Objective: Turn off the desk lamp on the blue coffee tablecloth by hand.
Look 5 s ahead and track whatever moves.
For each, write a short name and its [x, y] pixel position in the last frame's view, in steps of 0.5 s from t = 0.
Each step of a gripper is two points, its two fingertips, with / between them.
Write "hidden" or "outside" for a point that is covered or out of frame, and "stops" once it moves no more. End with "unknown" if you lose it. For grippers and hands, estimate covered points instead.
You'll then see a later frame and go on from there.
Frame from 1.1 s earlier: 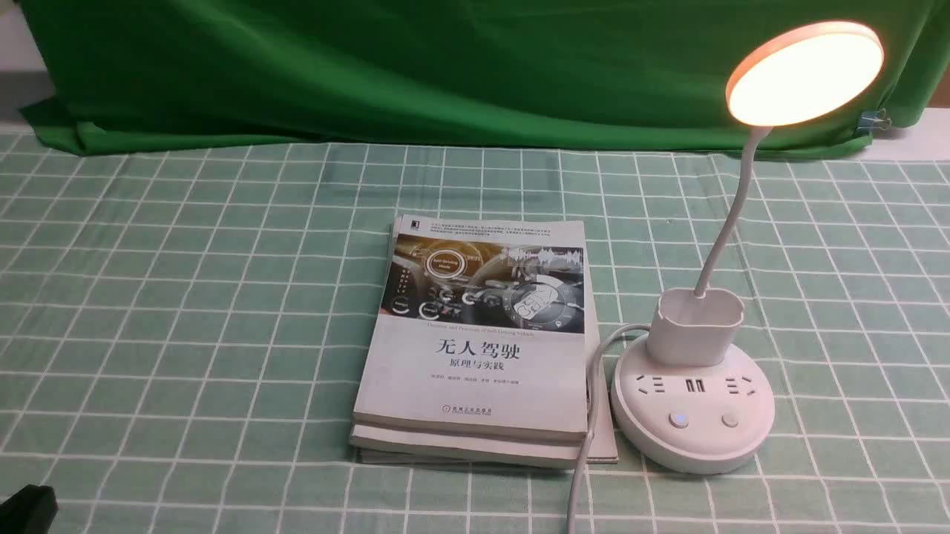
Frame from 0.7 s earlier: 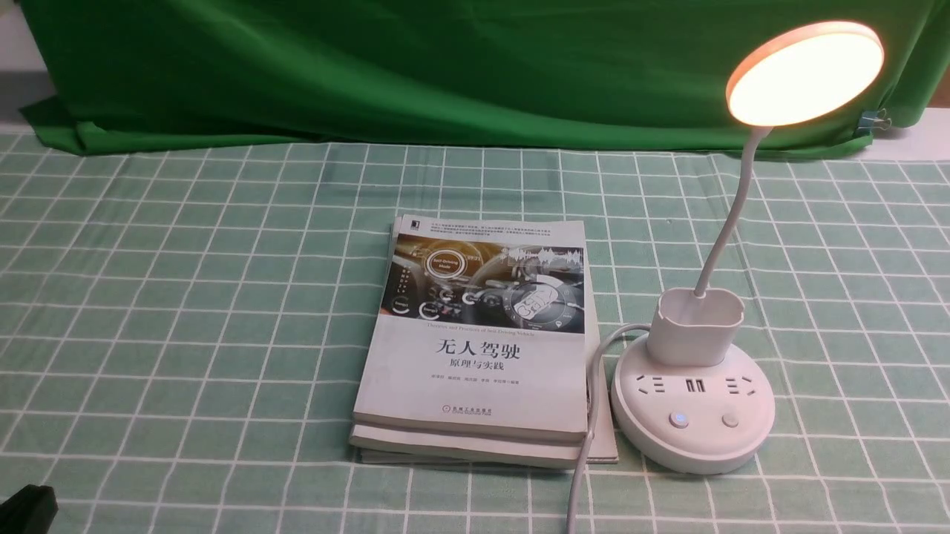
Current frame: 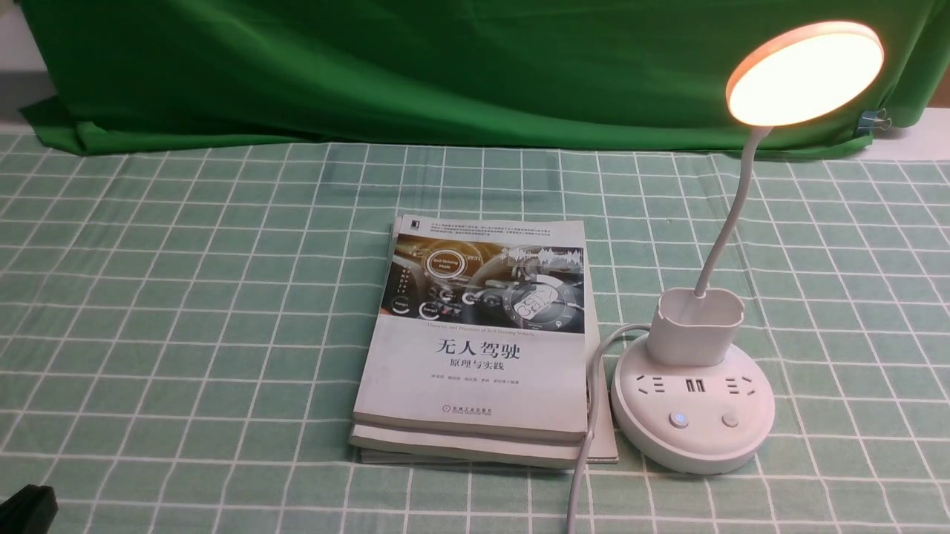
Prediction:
robot's right gripper: outside outside outside [945, 457]/[949, 457] [801, 440]/[805, 440] [738, 408]/[742, 407] [728, 419]/[731, 419] [734, 389]/[737, 388] [731, 417]/[735, 416] [738, 394]/[741, 393] [729, 413]/[732, 412]

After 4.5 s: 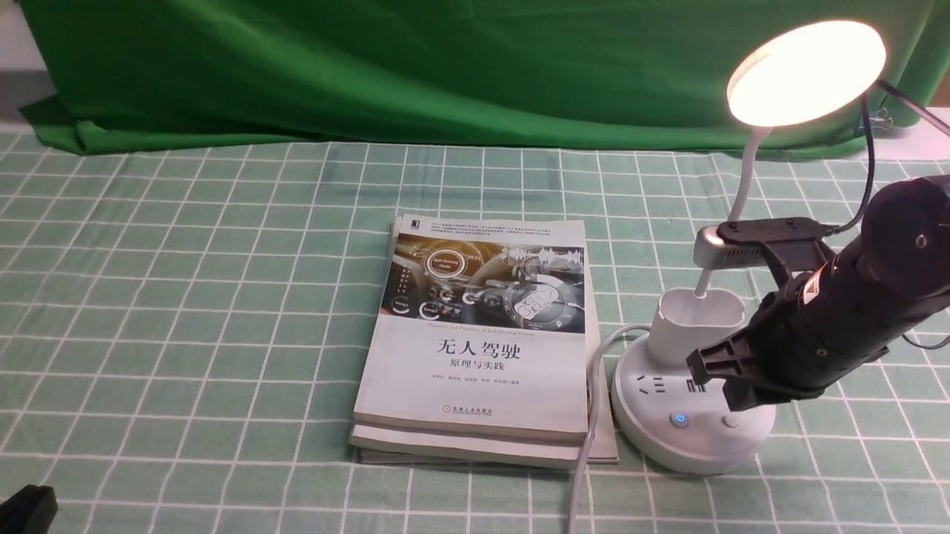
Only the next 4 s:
robot's right gripper: [737, 396]/[740, 395] [730, 412]/[733, 411] [837, 418]/[841, 417] outside outside outside outside stops

